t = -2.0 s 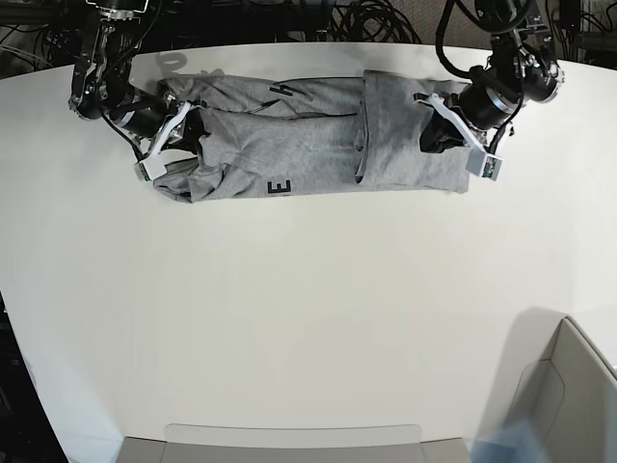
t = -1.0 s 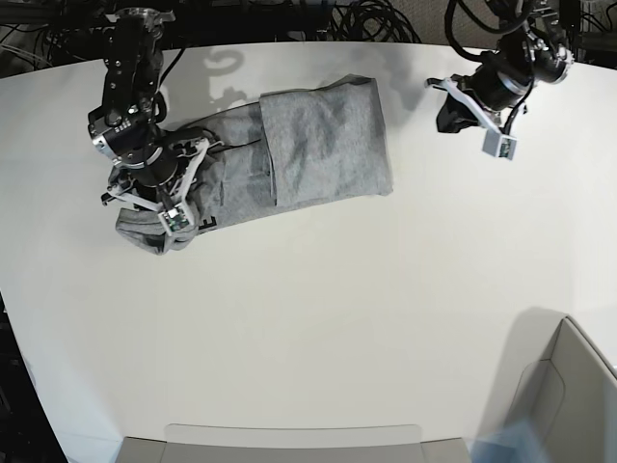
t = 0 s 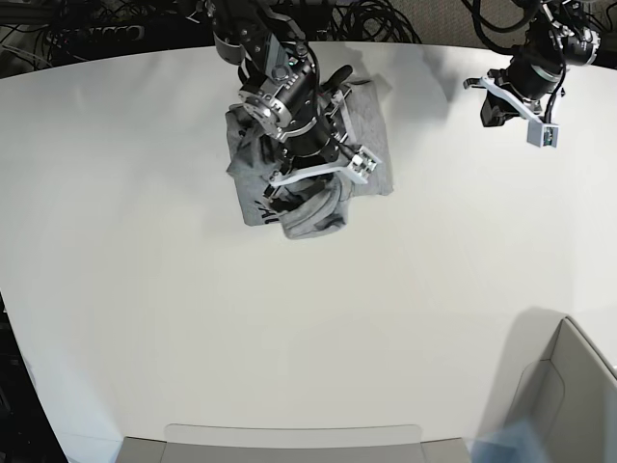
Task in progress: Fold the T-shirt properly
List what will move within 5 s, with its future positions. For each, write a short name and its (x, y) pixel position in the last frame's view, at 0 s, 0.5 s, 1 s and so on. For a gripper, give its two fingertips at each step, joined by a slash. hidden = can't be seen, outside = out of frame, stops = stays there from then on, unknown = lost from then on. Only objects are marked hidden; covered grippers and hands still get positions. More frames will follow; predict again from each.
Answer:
grey T-shirt with black lettering: (310, 156) (310, 152) (310, 152) (310, 152) (312, 151) (317, 146) stops
robot's left gripper: (483, 115)/(482, 115) (484, 112)/(483, 112) (525, 108)/(524, 108) (503, 115)/(502, 115) (503, 115)/(501, 115) (492, 116)/(491, 116) (476, 123)/(475, 122) (391, 150)/(391, 149) (325, 109)/(324, 108) (401, 136)/(400, 136) (309, 108)/(308, 108)
robot's right gripper: (324, 174)/(320, 177) (371, 131)/(362, 148) (416, 156)/(406, 175) (324, 179)/(323, 180) (367, 200)/(367, 200) (385, 218)/(385, 219) (382, 205)/(382, 205) (254, 165)/(254, 165) (246, 146)/(246, 146) (243, 151)/(243, 152) (217, 198)/(216, 198)

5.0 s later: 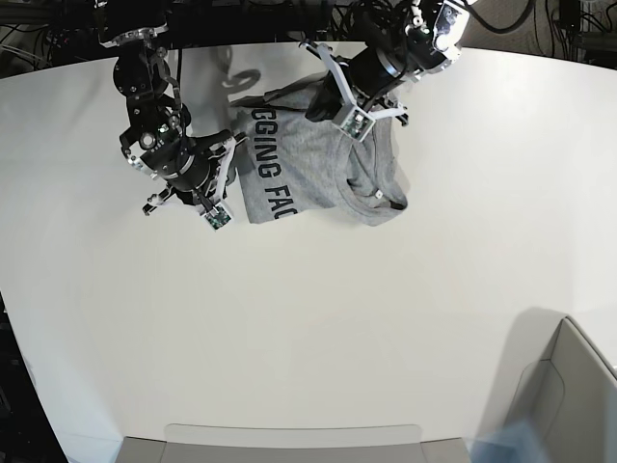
grey T-shirt with black lettering: (318, 148) (335, 160) (364, 195) (364, 195) (365, 195) (368, 194) (388, 199) (469, 220) (483, 213) stops
robot's left gripper: (309, 108)/(308, 108) (361, 118)/(360, 117) (396, 226)/(395, 226) (395, 197)/(394, 197) (342, 148)/(341, 148) (352, 147)/(351, 147) (357, 180)/(356, 179) (467, 205)/(467, 205) (469, 208)/(468, 208) (483, 154)/(483, 154) (479, 12)/(478, 12)
robot's right gripper: (217, 198)/(216, 198) (246, 164)/(245, 165) (320, 110)/(319, 111) (266, 188)/(266, 189) (295, 234)/(295, 234) (321, 206)/(321, 206) (233, 192)/(233, 192) (221, 163)/(221, 163) (221, 166)/(220, 167) (214, 132)/(214, 132) (191, 4)/(191, 4)

